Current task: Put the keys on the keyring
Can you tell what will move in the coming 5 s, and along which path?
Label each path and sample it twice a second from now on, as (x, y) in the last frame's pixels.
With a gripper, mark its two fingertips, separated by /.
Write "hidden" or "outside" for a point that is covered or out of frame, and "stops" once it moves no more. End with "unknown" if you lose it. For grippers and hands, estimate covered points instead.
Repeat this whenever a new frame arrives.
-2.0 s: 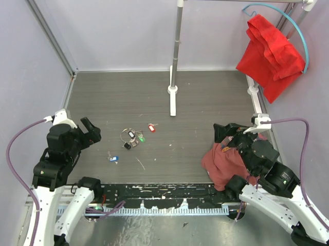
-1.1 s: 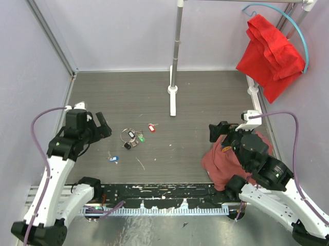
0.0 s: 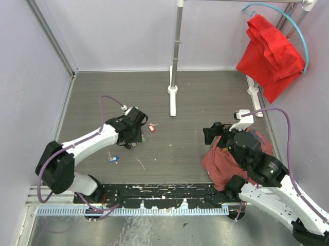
large metal keyring with tagged keys: (132, 138) (132, 138) (132, 138) (132, 139) (134, 139) (137, 137) (147, 136) (149, 146) (145, 164) (145, 166) (145, 167)
robot's left gripper: (134, 140)/(139, 140) (136, 141)/(140, 141) (137, 140)/(140, 140) (137, 140)/(140, 140) (137, 141)/(139, 141) (137, 140)/(137, 140) (141, 140)/(141, 140) (147, 146)/(147, 146) (152, 149)/(152, 149) (142, 152)/(144, 153) (134, 166)/(138, 167)
robot's right gripper: (204, 129)/(223, 128) (205, 130)/(224, 130) (205, 130)/(224, 129) (205, 130)/(224, 130) (205, 130)/(224, 130) (205, 130)/(224, 130) (205, 130)/(224, 130) (202, 131)/(221, 130) (191, 138)/(208, 132) (187, 142)/(204, 136) (185, 144)/(201, 138)

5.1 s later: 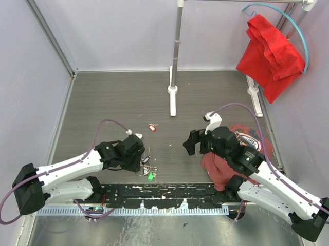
robot's left gripper: (135, 168)/(139, 169) (131, 165)/(135, 165) (128, 153)/(132, 152) (115, 141)/(120, 141) stops
robot's right gripper: (184, 144)/(201, 139) (184, 144)/(200, 139) (166, 162)/(178, 154) (147, 166)/(150, 161) (142, 166)/(144, 163) (150, 165)/(152, 162) (155, 166)/(157, 163) (156, 167)/(158, 164) (156, 169)/(158, 165) (154, 167)/(156, 165) (154, 164)/(154, 164)

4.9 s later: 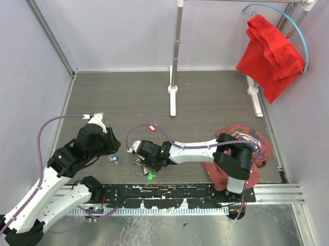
large metal keyring with tagged keys: (144, 167) (148, 163) (152, 157) (169, 142) (163, 137) (163, 138) (163, 138) (162, 134) (161, 130) (158, 124) (157, 122)
robot's left gripper: (114, 144)/(120, 143) (118, 139)/(127, 140) (134, 127)/(142, 132) (146, 116)/(151, 120) (152, 116)/(156, 117) (159, 118)/(163, 119) (165, 122)/(167, 122) (166, 123)/(166, 123) (162, 119)/(162, 119) (158, 114)/(158, 114) (155, 112)/(155, 112)
robot's right gripper: (155, 166)/(155, 166) (156, 159)/(156, 159) (160, 150)/(160, 150) (173, 135)/(173, 135) (171, 127)/(171, 127) (170, 126)/(170, 126) (169, 125)/(169, 124) (168, 126)/(169, 122) (180, 119)/(190, 107) (167, 117)/(177, 113) (168, 114)/(174, 115)

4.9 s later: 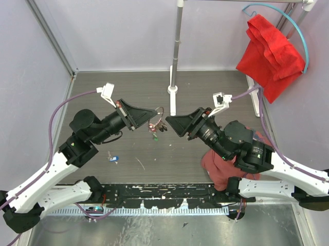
large metal keyring with tagged keys: (158, 122) (154, 122) (150, 121) (147, 120) (147, 121) (148, 122) (152, 124) (164, 135) (178, 158) (168, 145) (157, 135)
robot's left gripper: (156, 112)/(156, 112) (151, 114)/(151, 114) (146, 114)/(146, 114) (141, 114)/(141, 114) (143, 115)/(143, 115) (143, 116)/(143, 116) (142, 115)/(144, 120) (129, 112)/(136, 120) (131, 114)/(138, 121) (135, 116)/(142, 123) (140, 108)/(147, 118)
robot's right gripper: (167, 117)/(174, 117) (166, 111)/(172, 113) (158, 115)/(163, 115) (151, 114)/(154, 115) (146, 116)/(149, 118) (147, 116)/(148, 117) (148, 116)/(149, 117) (165, 126)/(165, 126) (177, 145)/(177, 145) (181, 137)/(181, 137) (168, 132)/(168, 132)

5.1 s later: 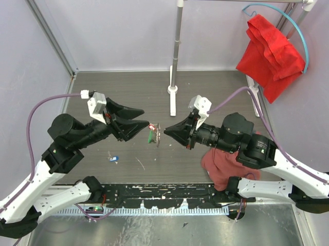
large metal keyring with tagged keys: (155, 135) (160, 144) (159, 139) (158, 133) (163, 131) (155, 125) (157, 128) (158, 128) (159, 126) stops
robot's left gripper: (145, 112)/(149, 121) (137, 113)/(142, 125) (132, 107)/(137, 117) (150, 114)/(154, 125) (152, 113)/(159, 127) (153, 113)/(160, 127) (160, 113)/(164, 122) (158, 111)/(162, 119) (159, 113)/(162, 118) stops
robot's right gripper: (165, 130)/(165, 129) (161, 126)/(162, 126) (164, 121)/(164, 121) (164, 116)/(165, 116) (165, 115)/(166, 114) (166, 115)/(166, 115) (162, 117)/(162, 116) stops

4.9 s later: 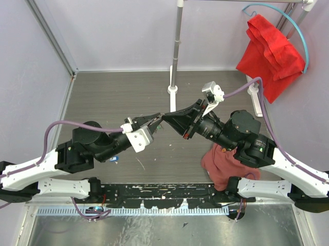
large metal keyring with tagged keys: (157, 124) (158, 127) (158, 129) (156, 128) (151, 127) (139, 130) (121, 118) (115, 114) (112, 113) stops
robot's left gripper: (161, 115)/(163, 119) (163, 116)/(163, 116) (163, 118)/(163, 118) (160, 119)/(160, 119) (154, 117)/(154, 117) (145, 120)/(145, 120) (124, 101)/(124, 101) (114, 97)/(114, 97) stops
robot's right gripper: (163, 115)/(163, 115) (163, 115)/(163, 114) (166, 115)/(168, 111) (176, 108)/(180, 104) (174, 104)/(179, 103) (166, 120)/(170, 119) (134, 149)/(138, 147) (110, 157)/(114, 154) (104, 156)/(108, 153) (105, 160)/(108, 157) (106, 159)/(108, 157)

